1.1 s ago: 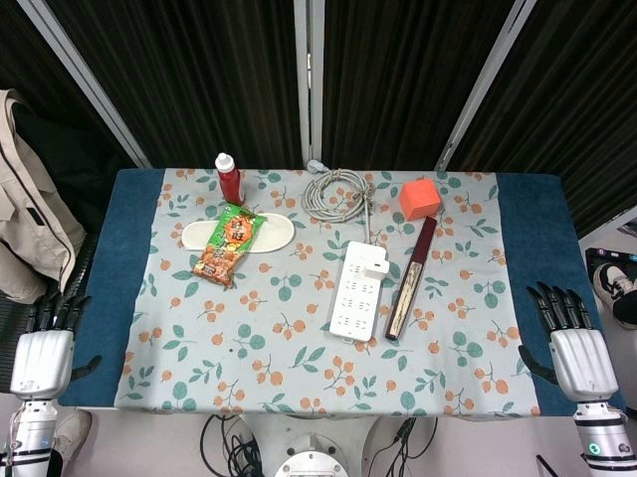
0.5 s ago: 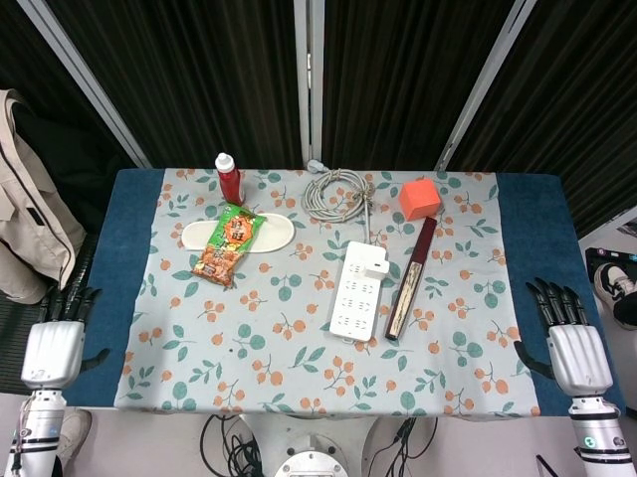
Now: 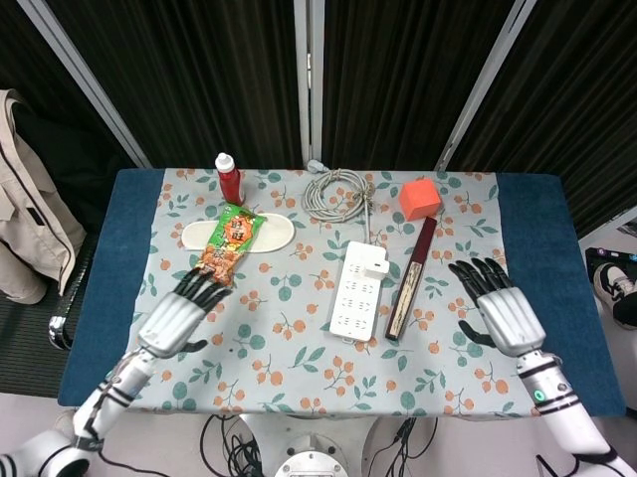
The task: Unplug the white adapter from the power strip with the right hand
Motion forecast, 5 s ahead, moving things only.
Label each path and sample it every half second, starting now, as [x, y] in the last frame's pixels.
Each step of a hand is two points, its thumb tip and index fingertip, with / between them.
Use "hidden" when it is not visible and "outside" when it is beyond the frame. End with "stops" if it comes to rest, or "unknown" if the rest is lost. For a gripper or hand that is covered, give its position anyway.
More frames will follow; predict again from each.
white adapter: [376, 268] [376, 268] [376, 268] [376, 268] [377, 269] [378, 269] [382, 268] [399, 257] [405, 237] [404, 227] [404, 227]
left robot hand: [206, 342]/[231, 290] [303, 354]/[346, 319] [319, 358]/[360, 326] [325, 354]/[364, 327] [328, 352]/[363, 326] [326, 350]/[361, 323] [326, 348]/[359, 320] [315, 347]/[354, 313] [296, 332]/[331, 291] [213, 293]/[229, 241] [85, 319]/[69, 260]
right robot hand: [460, 321]/[449, 264] [400, 291]/[377, 242] [381, 286]/[357, 246] [374, 283]/[356, 255] [373, 279]/[363, 267] [374, 278]/[366, 268] [378, 277]/[370, 267] [397, 265]/[389, 254] [401, 246]/[392, 229] [430, 255]/[422, 208] [543, 326]/[555, 271]

